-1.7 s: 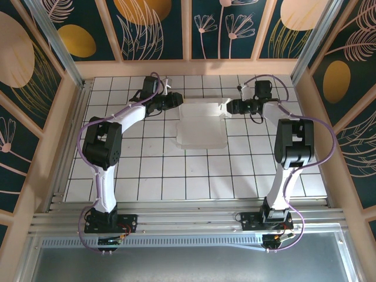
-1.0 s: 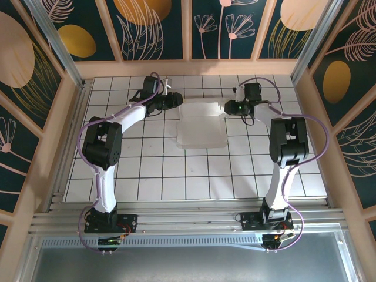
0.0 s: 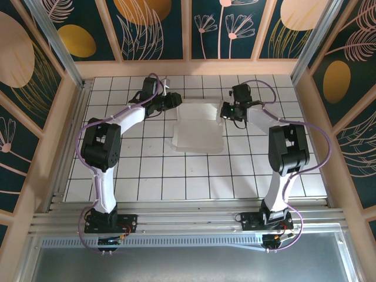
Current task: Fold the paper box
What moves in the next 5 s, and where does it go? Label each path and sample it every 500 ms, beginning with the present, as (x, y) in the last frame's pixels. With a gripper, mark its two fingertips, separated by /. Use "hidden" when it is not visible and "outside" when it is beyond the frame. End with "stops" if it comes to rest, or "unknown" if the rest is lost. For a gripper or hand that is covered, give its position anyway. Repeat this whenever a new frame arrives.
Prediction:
white paper box: (199, 126) (198, 127) (197, 127) (199, 128) (205, 128) (208, 129) (206, 132) (204, 135) (199, 137) stops
robot's left gripper: (177, 102)/(182, 100) (177, 101)/(181, 100) (177, 102)/(182, 101) (177, 103)/(182, 101) (181, 105)/(185, 104) (182, 106)/(186, 105) (179, 105)/(185, 103) (173, 107)/(181, 103) (164, 116)/(173, 111) (165, 126)/(173, 118) (170, 126)/(176, 119)
robot's right gripper: (222, 113)/(223, 114) (217, 116)/(219, 116) (214, 118)/(217, 118) (207, 120)/(218, 121) (217, 116)/(232, 115) (241, 110)/(255, 111) (240, 113)/(252, 112) (232, 116)/(241, 112) (227, 120)/(236, 116) (226, 120)/(235, 115) (225, 117)/(233, 111)

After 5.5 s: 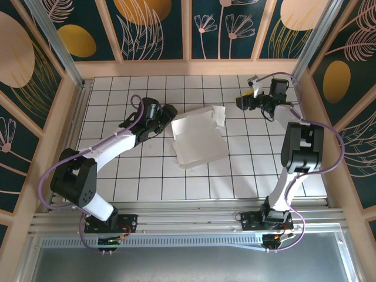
robot's left gripper: (167, 122)/(175, 112) (169, 125)/(176, 118) stops
robot's right gripper: (235, 99)/(244, 95) (221, 110)/(228, 105) (215, 122)/(221, 116) (211, 121)/(216, 114) (205, 120)/(211, 112) (208, 120)/(215, 110) (230, 104)/(238, 96) (223, 110)/(230, 101) (219, 114)/(224, 104) (217, 119)/(220, 110) (215, 125)/(218, 112)

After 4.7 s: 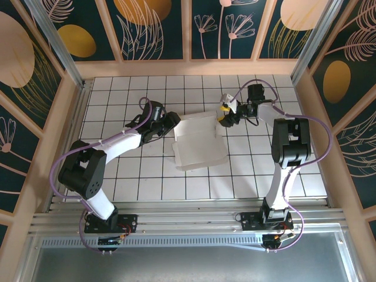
white paper box: (199, 140) (195, 143) (193, 147) (192, 150) (190, 153) (190, 155) (201, 155) (201, 155) (201, 155) (199, 154) (197, 153)
robot's left gripper: (173, 125)/(179, 120) (171, 124)/(177, 119) (171, 125)/(177, 120) (172, 126)/(178, 121) (172, 126)/(177, 121) (172, 126)/(177, 121) (169, 123)/(178, 116) (158, 134)/(167, 133) (168, 141)/(176, 143) (175, 138)/(176, 138) (172, 135)/(172, 135)
robot's right gripper: (216, 120)/(219, 110) (215, 125)/(218, 113) (217, 132)/(220, 120) (218, 135)/(225, 126) (217, 137)/(225, 130) (217, 142)/(225, 137) (231, 126)/(241, 128) (239, 127)/(249, 132) (246, 120)/(260, 122) (245, 121)/(259, 120) (233, 138)/(243, 125)

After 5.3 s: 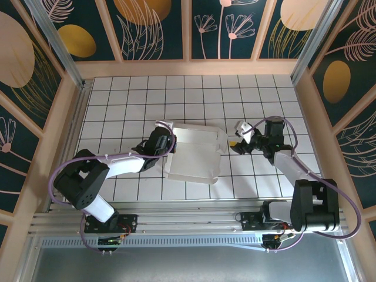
white paper box: (195, 153) (195, 153) (196, 153) (196, 152) (195, 150) (195, 147) (197, 141) (198, 136) (197, 135) stops
robot's left gripper: (172, 135)/(172, 136) (173, 134)/(174, 134) (173, 134)/(173, 135) (173, 135)/(173, 135) (173, 135)/(173, 135) (171, 135)/(172, 135) (170, 134)/(171, 134) (170, 134)/(170, 134) (170, 134)/(171, 134) (170, 134)/(171, 134) (177, 135)/(184, 134)
robot's right gripper: (230, 142)/(237, 130) (220, 146)/(225, 133) (231, 142)/(237, 129) (224, 142)/(228, 132) (217, 141)/(220, 132) (212, 134)/(216, 128) (211, 118)/(211, 118) (204, 114)/(207, 113) (201, 113)/(205, 111) (202, 111)/(203, 110) (206, 109)/(206, 109)

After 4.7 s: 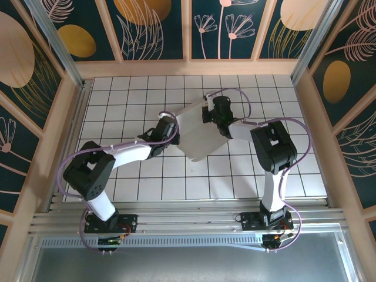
white paper box: (198, 130) (199, 134) (202, 137) stops
robot's left gripper: (173, 131)/(175, 131) (175, 134)/(185, 132) (166, 131)/(178, 128) (166, 130)/(177, 127) (165, 130)/(177, 128) (175, 125)/(187, 127) (183, 134)/(193, 137) stops
robot's right gripper: (205, 109)/(205, 109) (206, 112)/(206, 112) (206, 125)/(209, 123) (214, 124)/(214, 124) (211, 125)/(214, 122) (204, 111)/(210, 106) (210, 112)/(216, 108) (216, 119)/(222, 115) (213, 122)/(217, 119) (212, 124)/(214, 123) (213, 124)/(214, 123)

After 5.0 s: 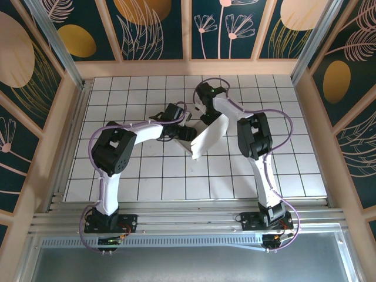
white paper box: (203, 136) (201, 136) (198, 135) (194, 132) (192, 129) (190, 126) (189, 126) (191, 126) (200, 127) stops
robot's left gripper: (184, 134)/(194, 136) (183, 133)/(193, 134) (181, 132)/(191, 134) (179, 127)/(186, 128) (171, 120)/(177, 118) (171, 124)/(177, 121) (167, 119)/(175, 116) (160, 105)/(169, 104) (165, 104)/(176, 105) (157, 113)/(165, 113) (170, 119)/(175, 118)
robot's right gripper: (213, 124)/(214, 123) (213, 127)/(214, 125) (207, 126)/(213, 120) (196, 100)/(208, 92) (191, 84)/(209, 80) (187, 68)/(207, 66) (201, 92)/(222, 95) (208, 113)/(213, 113) (210, 98)/(211, 98) (207, 100)/(207, 100) (198, 104)/(198, 104)

